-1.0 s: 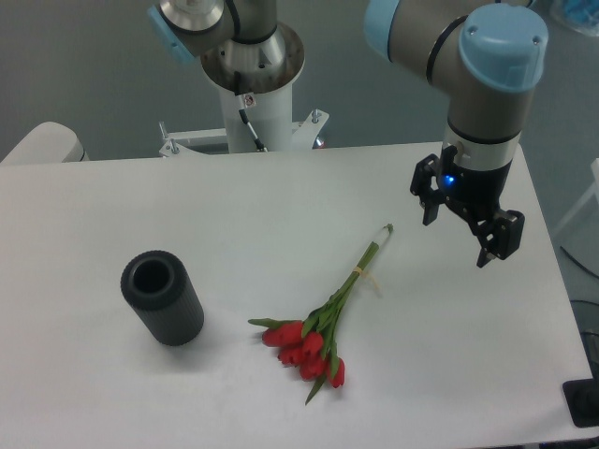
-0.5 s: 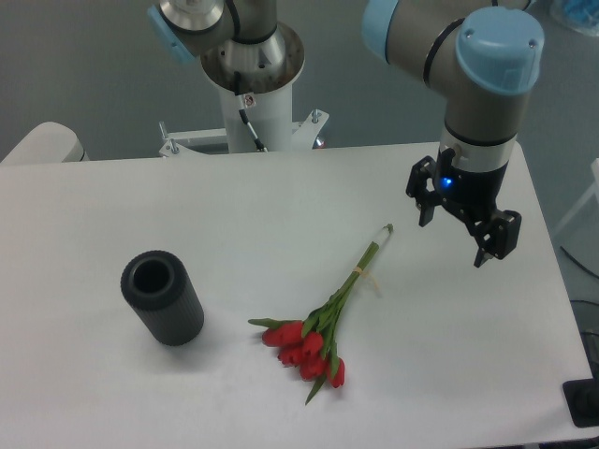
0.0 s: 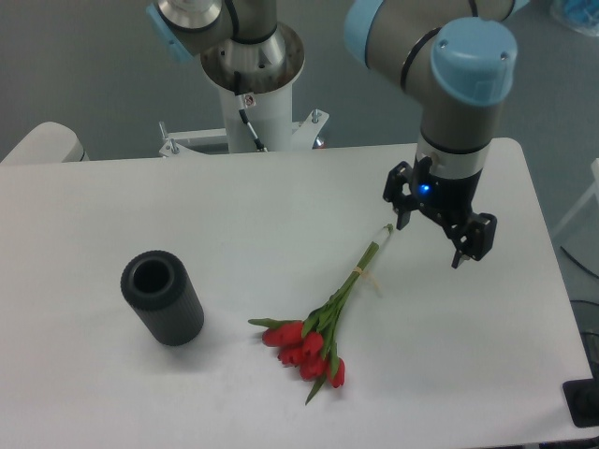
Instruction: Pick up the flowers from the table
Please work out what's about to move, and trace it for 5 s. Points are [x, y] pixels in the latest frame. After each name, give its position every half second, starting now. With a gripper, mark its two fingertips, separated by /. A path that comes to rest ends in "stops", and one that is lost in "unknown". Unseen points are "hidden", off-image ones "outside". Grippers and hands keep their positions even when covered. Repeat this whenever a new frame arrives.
gripper: [459, 262]/[408, 227] [413, 270]/[359, 243] [387, 280]/[335, 263] [377, 304]/[330, 284] [356, 304]/[313, 281] [345, 318]/[302, 297] [344, 324]/[301, 304] [337, 327]/[301, 310] [329, 326]/[312, 318] [330, 329]/[319, 323] [334, 327]/[326, 322]

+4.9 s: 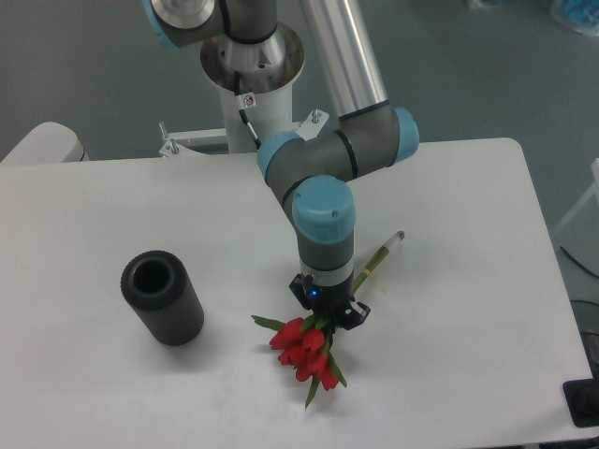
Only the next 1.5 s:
bouquet of red tulips: [322, 329] [311, 329] [321, 315] [337, 302]
gripper: [335, 328]/[327, 324] [324, 332]/[315, 327] [338, 319]/[327, 314] [350, 308]/[339, 303]

